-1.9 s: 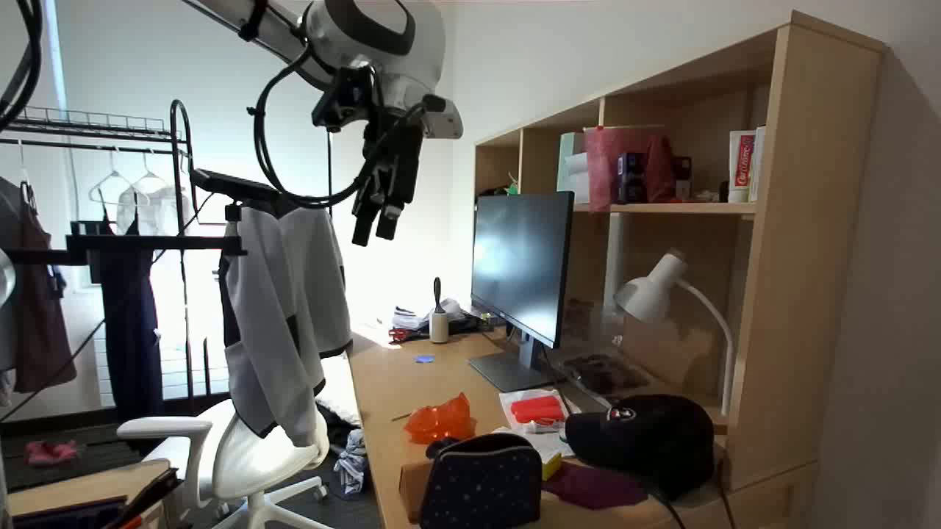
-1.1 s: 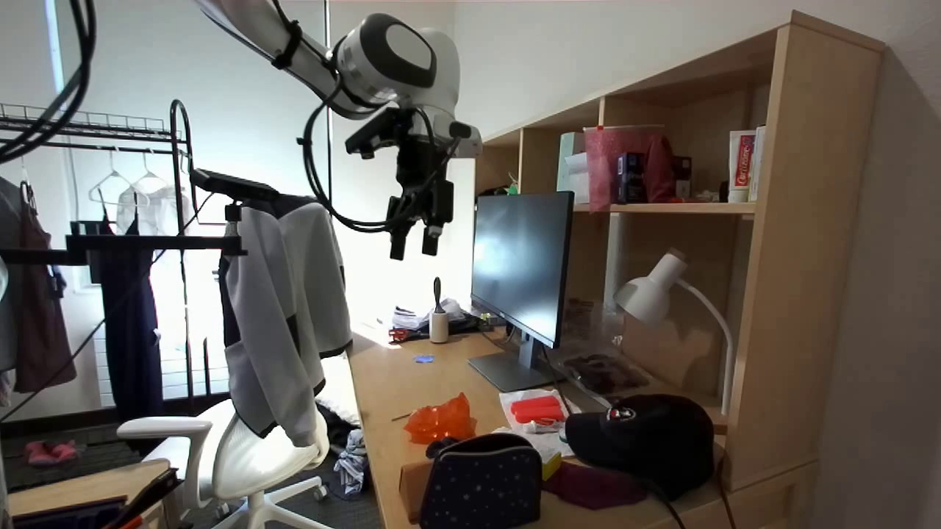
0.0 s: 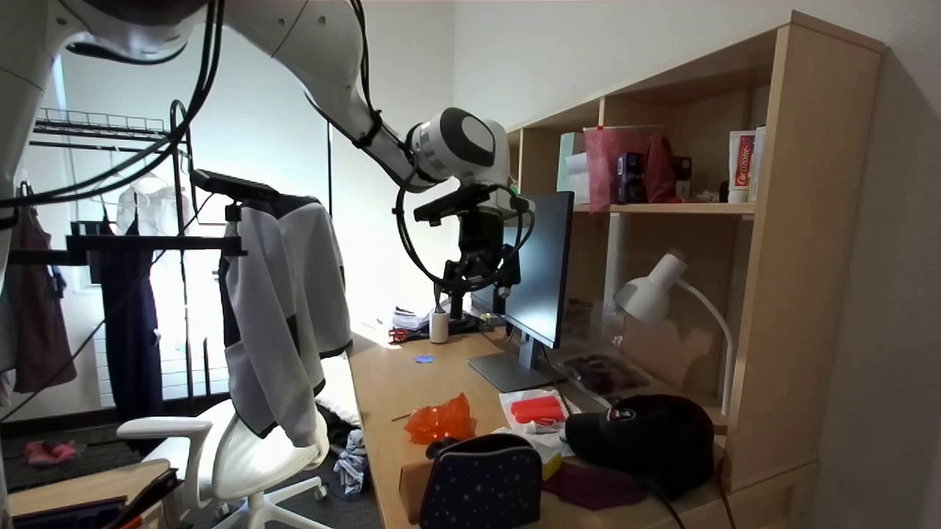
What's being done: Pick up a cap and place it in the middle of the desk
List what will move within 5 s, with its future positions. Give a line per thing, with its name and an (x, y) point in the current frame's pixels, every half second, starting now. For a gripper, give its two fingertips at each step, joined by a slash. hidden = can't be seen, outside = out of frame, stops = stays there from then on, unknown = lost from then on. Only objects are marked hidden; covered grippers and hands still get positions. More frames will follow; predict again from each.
gripper: (498, 313)/(459, 319) (514, 315)/(474, 324) (562, 355)/(519, 359) (555, 383)/(512, 384) (563, 384)/(520, 389) (562, 408)/(519, 417) (572, 415)/(530, 426) (573, 420)/(532, 430) (578, 422)/(537, 433) (597, 421)/(558, 438) (602, 433)/(569, 448)

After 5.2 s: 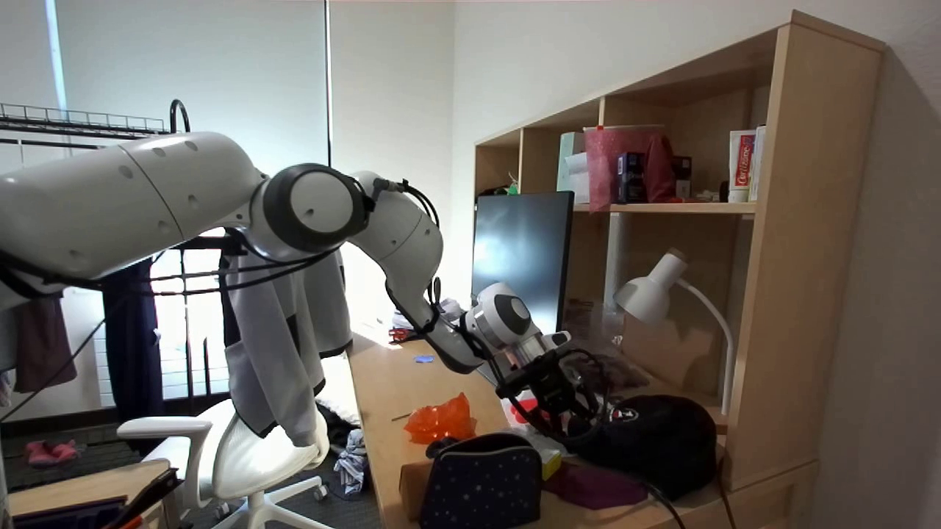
black baseball cap: (648, 441) (655, 442) (661, 432) (663, 417) (660, 418) (655, 428) stops
gripper: (600, 438)/(574, 450) (593, 440)/(582, 445) (600, 413)/(596, 414) (617, 378)/(614, 379) (626, 332)/(623, 333) (610, 335)/(597, 338) (606, 357)/(578, 364) (617, 375)/(580, 391) (615, 398)/(580, 417) (615, 402)/(580, 421) (627, 404)/(598, 420)

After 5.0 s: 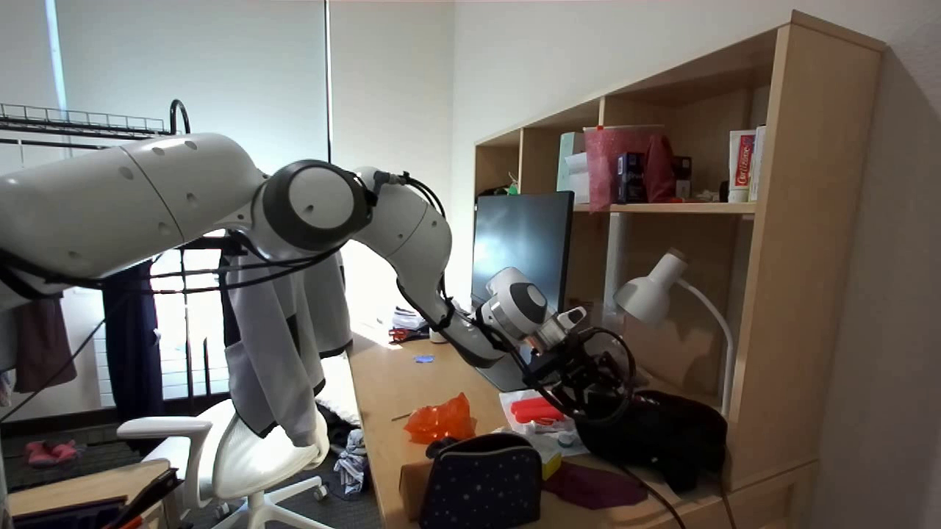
black baseball cap: (657, 431) (660, 428) (678, 413) (671, 372) (661, 337) (627, 342) (593, 348) (566, 365) (547, 325) (502, 325) (445, 324)
gripper: (627, 404)/(598, 420) (626, 410)/(614, 417) (653, 379)/(649, 381) (673, 326)/(669, 327) (621, 305)/(618, 307) (572, 308)/(568, 309) (567, 318)/(564, 319) (539, 322)/(536, 324) (519, 279)/(516, 280) (488, 280)/(485, 281) (423, 285)/(420, 286)

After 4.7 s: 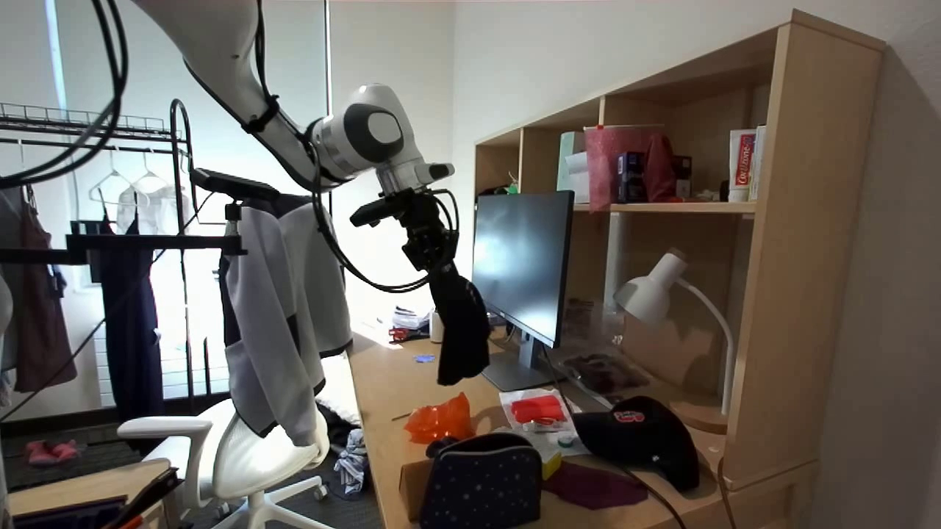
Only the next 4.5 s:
black baseball cap: (460, 323) (433, 325) (418, 331) (396, 344) (383, 363) (387, 376) (409, 383) (421, 385) stops
gripper: (450, 284)/(447, 285) (423, 283)/(420, 283) (419, 286)/(416, 287) (396, 303)/(392, 303) (388, 327)/(385, 326) (406, 334)/(397, 333) (426, 326)/(400, 324) (431, 305)/(397, 306) (440, 291)/(404, 292) (462, 295)/(426, 293)

